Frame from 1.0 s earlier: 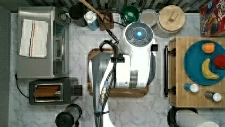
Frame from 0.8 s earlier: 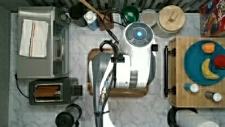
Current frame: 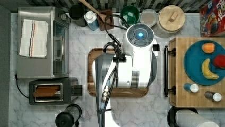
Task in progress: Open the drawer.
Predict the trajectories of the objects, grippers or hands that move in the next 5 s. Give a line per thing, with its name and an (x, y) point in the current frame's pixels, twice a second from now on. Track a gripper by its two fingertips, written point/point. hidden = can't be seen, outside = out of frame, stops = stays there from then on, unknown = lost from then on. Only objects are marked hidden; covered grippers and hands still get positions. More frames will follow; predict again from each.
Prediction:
gripper: (136, 65)/(122, 54) (142, 61)/(125, 57) (151, 61)/(134, 61) (162, 66)/(145, 66) (170, 63)/(153, 63) (175, 63)/(158, 65) (177, 62)/(161, 64) (174, 67)/(159, 68) (171, 69)/(156, 70) (170, 70)/(155, 70) (169, 71)/(155, 70)

